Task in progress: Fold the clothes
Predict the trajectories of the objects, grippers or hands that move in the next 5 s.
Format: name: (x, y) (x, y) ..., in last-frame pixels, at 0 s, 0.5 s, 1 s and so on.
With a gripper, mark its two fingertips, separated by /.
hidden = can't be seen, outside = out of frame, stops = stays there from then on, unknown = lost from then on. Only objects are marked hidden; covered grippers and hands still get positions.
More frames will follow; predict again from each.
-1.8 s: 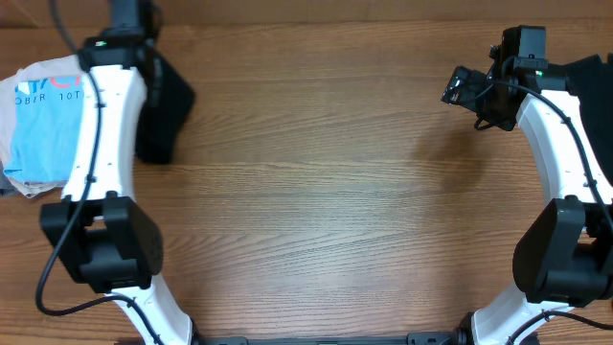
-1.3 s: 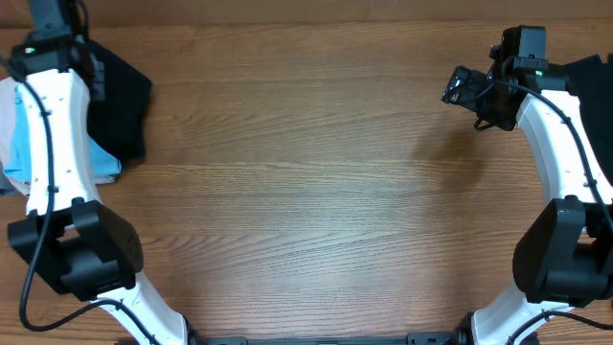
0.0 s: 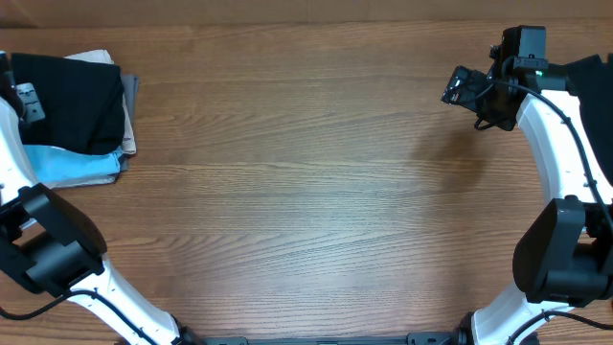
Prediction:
robot's left gripper: (12, 123)/(17, 122) outside/(26, 123) (38, 122)/(38, 122) (27, 136)/(27, 136) (34, 148)/(34, 148) (3, 118)/(3, 118) (10, 147)/(10, 147) (25, 129)/(25, 129) (112, 54)/(121, 48) (140, 57)/(185, 39) (138, 58)/(184, 39)

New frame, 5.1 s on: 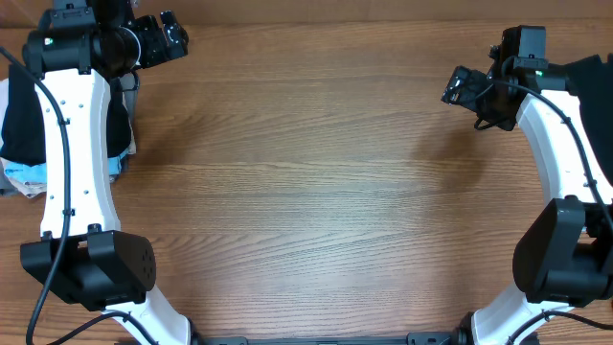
robot's right gripper: (444, 96)/(485, 113) (433, 70)/(482, 83) (485, 132)/(551, 127) (530, 269)/(599, 257) (491, 234)/(551, 227) (461, 186)/(513, 178) (448, 188)/(498, 182) (439, 191)/(485, 187) (435, 196)/(480, 195) stops

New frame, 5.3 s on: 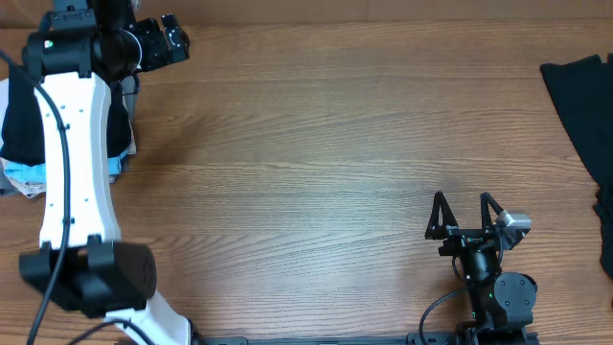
robot's left gripper: (140, 60)/(187, 42) (101, 64)/(178, 65) (139, 195)/(202, 197) (158, 192)/(208, 189) (160, 195)/(207, 192) (153, 201)/(200, 193) (163, 206)/(213, 202) stops

